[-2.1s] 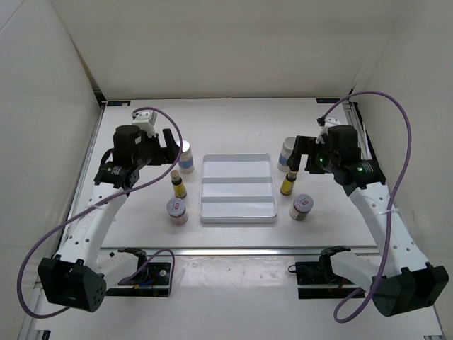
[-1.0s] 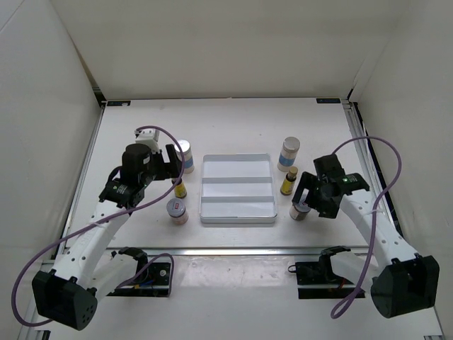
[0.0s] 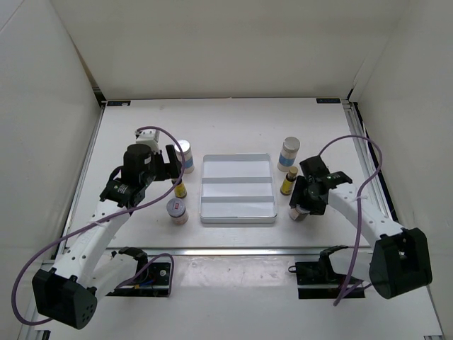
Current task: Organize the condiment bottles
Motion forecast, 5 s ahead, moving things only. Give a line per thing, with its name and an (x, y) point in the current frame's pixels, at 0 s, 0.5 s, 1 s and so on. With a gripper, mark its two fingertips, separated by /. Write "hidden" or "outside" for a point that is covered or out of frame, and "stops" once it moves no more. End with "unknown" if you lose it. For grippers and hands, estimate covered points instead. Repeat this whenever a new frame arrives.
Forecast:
short spice jar with red-marked lid: (300, 208) (279, 198) (263, 202) stops
short spice jar with red-marked lid: (177, 211) (177, 211) (177, 211) (177, 211) (177, 211) (192, 208) (216, 203) (220, 203) stops
robot's left gripper: (157, 165)/(180, 163) (154, 165)/(177, 164) (146, 179)/(170, 174) (160, 201)/(182, 194) (167, 215)/(187, 209) (173, 208)/(192, 205) (208, 204)/(226, 207) (213, 202)/(232, 205) (209, 180)/(233, 183) (166, 159)/(193, 158) (149, 169)/(175, 166)
robot's right gripper: (292, 206)/(309, 212) (266, 198)/(284, 196) (256, 205)/(273, 202) (250, 198)/(275, 195) (250, 190)/(275, 188) (253, 191)/(279, 189) (259, 194)/(285, 192) (266, 191)/(293, 190) (269, 190)/(296, 189) (281, 178)/(308, 179) (281, 180)/(303, 180)

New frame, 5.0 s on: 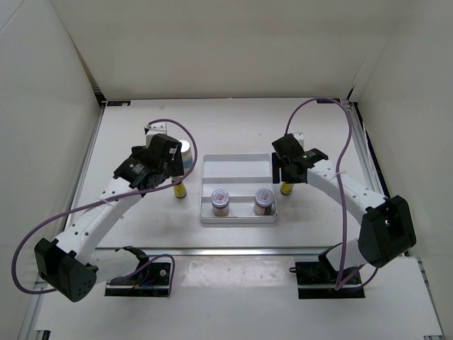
small yellow-label bottle: (289, 181) (289, 178) (283, 173) (268, 174) (263, 180) stops
small yellow-label bottle: (178, 185) (178, 185) (178, 185) (179, 185) (179, 185) (175, 189) (177, 194) (177, 195) (177, 197) (181, 194) (190, 181)
robot's left gripper: (149, 169)/(175, 166) (147, 173)/(172, 170) (145, 173)/(170, 170) (144, 175)/(170, 172) (155, 170)/(179, 168) (164, 171)/(188, 169) (161, 177)/(185, 177) (178, 184)/(195, 196) (185, 188)/(194, 196) (186, 188)/(192, 192) (188, 164)/(194, 168)
robot's right gripper: (280, 179)/(303, 179) (286, 173)/(294, 173) (281, 159)/(291, 158) (266, 170)/(275, 169) (256, 173)/(278, 169) (256, 162)/(281, 158) (257, 161)/(282, 157) (256, 161)/(281, 158) (258, 162)/(283, 158) (263, 159)/(288, 156) (263, 160)/(289, 158)

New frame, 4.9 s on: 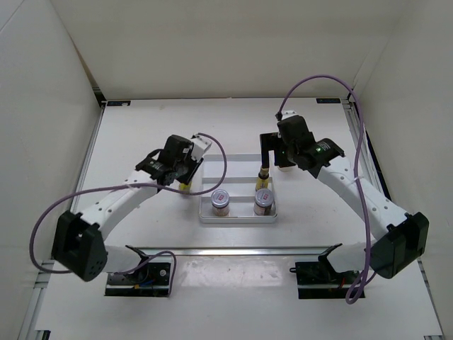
small yellow-label bottle: (188, 181) (196, 181) hidden (178, 174) hidden hidden (178, 176) stops
robot's left gripper: (186, 170)/(192, 174) (196, 166)/(199, 168) (207, 168)/(208, 168) (183, 164)/(199, 174) (184, 168)/(197, 178) (182, 176)/(196, 181) (180, 174)/(199, 164) (177, 186)/(190, 172) (180, 190)/(188, 181) (183, 189)/(188, 183) (179, 182)/(184, 175)
robot's right gripper: (263, 160)/(289, 157) (264, 163)/(290, 160) (265, 163)/(290, 160) (266, 165)/(291, 162) (267, 165)/(293, 162) (268, 166)/(293, 163) (268, 167)/(293, 164) (268, 170)/(294, 167) stops

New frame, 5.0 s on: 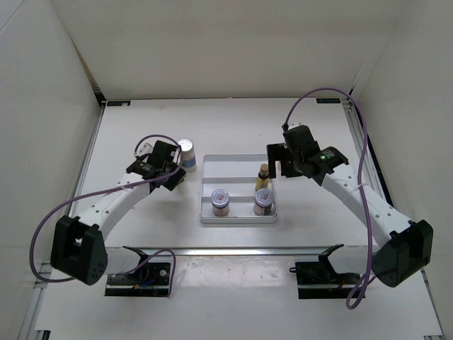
small yellow-label bottle: (177, 176) (177, 174) (180, 173) (200, 172) (203, 183) (205, 182) (207, 178) (211, 179) stops
robot's left gripper: (179, 181)/(184, 175) (177, 183)/(182, 177) (180, 179)/(185, 172) (195, 176)/(202, 171) (196, 185)/(204, 182) (197, 180)/(206, 178) (199, 166)/(208, 166) (208, 171)/(216, 171) (208, 172)/(216, 173) (203, 166)/(227, 168) (183, 143)/(209, 144)
robot's right gripper: (270, 172)/(296, 169) (270, 172)/(295, 169) (270, 172)/(295, 169) (269, 173)/(295, 171) (270, 175)/(295, 174) (271, 175)/(296, 174) (273, 175)/(298, 175) (273, 175)/(297, 175) (273, 175)/(297, 175) (273, 175)/(297, 175) (274, 144)/(300, 144)

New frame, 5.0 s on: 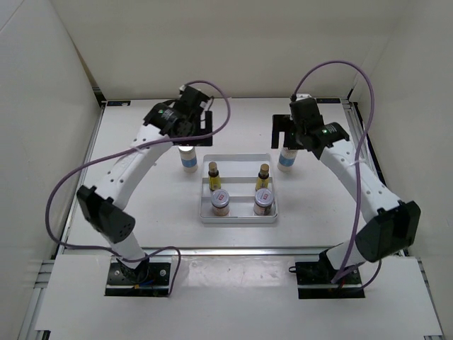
tall white shaker with blue label: (288, 154) (288, 154) (288, 155) (265, 142) (259, 158) stops
tall white shaker with blue label: (188, 156) (188, 156) (188, 156) (188, 156) (188, 156) (188, 156) (189, 153) (198, 135) (210, 154) (216, 160) (217, 161)
robot's left gripper: (179, 142)/(205, 143) (145, 153)/(169, 150) (143, 152)/(167, 148) (141, 156)/(165, 151) (145, 155)/(169, 151) (167, 139)/(189, 136) (182, 149)/(199, 148) (190, 125)/(206, 126) (205, 145)/(219, 146) (206, 150)/(225, 152) (154, 110)/(181, 110)
robot's right gripper: (275, 143)/(301, 143) (282, 143)/(307, 143) (283, 149)/(299, 149) (260, 140)/(276, 137) (253, 155)/(272, 151) (254, 137)/(279, 133) (263, 138)/(289, 135) (264, 145)/(289, 142) (265, 147)/(291, 145) (268, 153)/(294, 151) (284, 153)/(313, 153)

